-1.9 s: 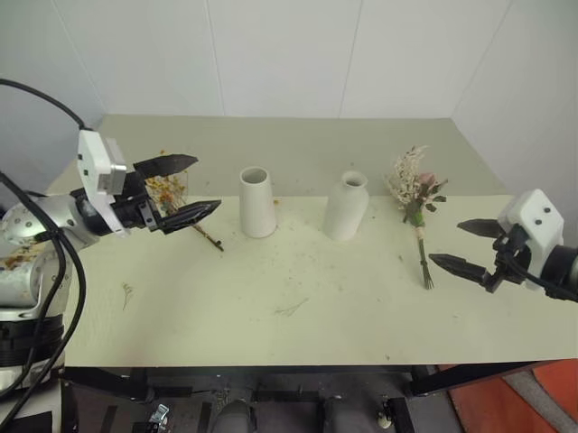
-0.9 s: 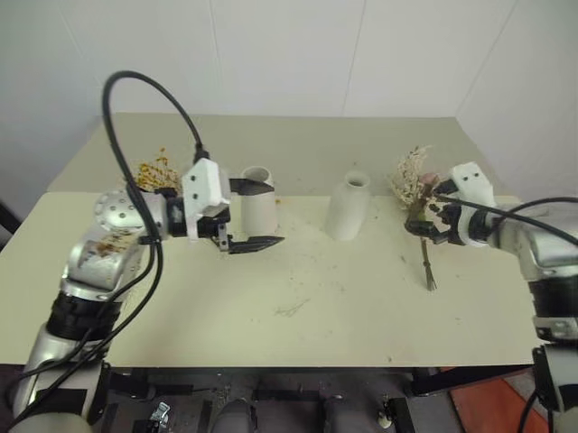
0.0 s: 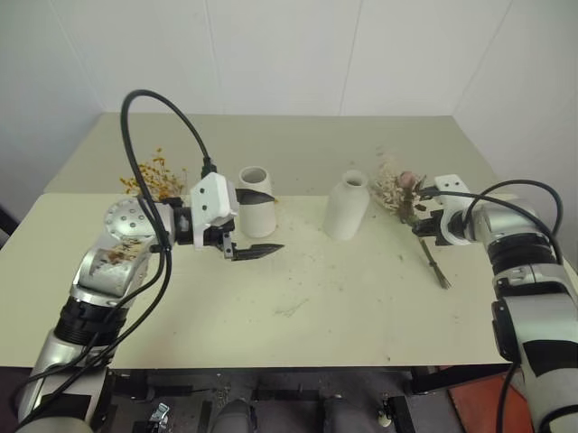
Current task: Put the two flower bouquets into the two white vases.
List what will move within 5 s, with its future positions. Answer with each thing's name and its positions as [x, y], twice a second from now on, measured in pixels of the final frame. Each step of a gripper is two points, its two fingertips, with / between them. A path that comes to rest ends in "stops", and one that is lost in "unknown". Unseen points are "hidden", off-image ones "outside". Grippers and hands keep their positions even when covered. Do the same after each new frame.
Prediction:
pink rose and cream flower bouquet: [406, 202] [448, 50] [450, 32] [424, 47] [408, 57] [415, 53] [388, 54] [392, 58] [401, 58] [382, 87] [363, 117]
left gripper: [275, 199]/[284, 245] [246, 187]/[259, 232] [229, 186]/[245, 229] stops
right gripper: [415, 196]/[411, 226] [451, 103]/[443, 106] [424, 74]/[418, 74] [396, 95]/[390, 95] [380, 108]/[373, 108] [385, 104]/[379, 105] [366, 110]/[359, 110] [370, 111]/[363, 112] [380, 113]/[373, 114] [376, 128]/[356, 130] [372, 143]/[340, 147]

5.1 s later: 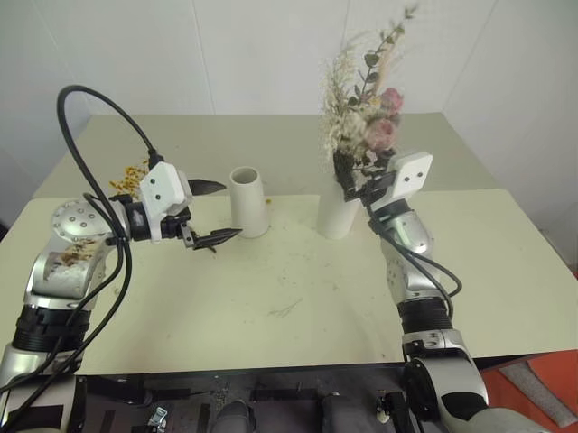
pink rose and cream flower bouquet: [365, 124] [365, 132] [375, 134] stops
yellow dried flower bouquet: [168, 197] [168, 197] [168, 197] [168, 197] [168, 197] [177, 191] [117, 58] [166, 58] [229, 71] [261, 90] [264, 124]
left gripper: [227, 187]/[243, 229] [190, 189]/[216, 226] [149, 191]/[183, 193] [159, 214]/[186, 205] [172, 216]/[188, 208] [182, 213]/[190, 210] [154, 96]/[159, 93] [201, 93]/[206, 89] [243, 111]/[249, 109] [260, 133]/[270, 136] [225, 148]/[247, 161]
right gripper: [377, 146]/[335, 151] [377, 169]/[350, 182] [361, 203]/[341, 243] [343, 200]/[324, 241] [338, 200]/[319, 241] [341, 205]/[321, 244] [348, 208]/[325, 245] [355, 211]/[329, 246] [362, 210]/[334, 244] stops

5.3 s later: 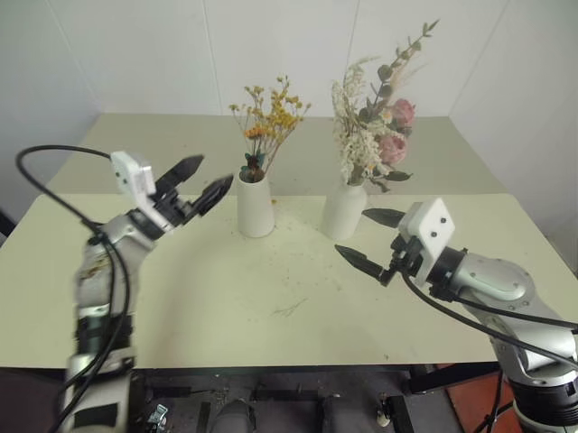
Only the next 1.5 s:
left gripper: [203, 156]/[233, 176] [178, 191]/[202, 224] [169, 186]/[191, 223] [169, 193]/[188, 232]
right gripper: [362, 212]/[334, 245] [441, 216]/[412, 250] [483, 233]/[452, 266] [461, 250]/[433, 281]

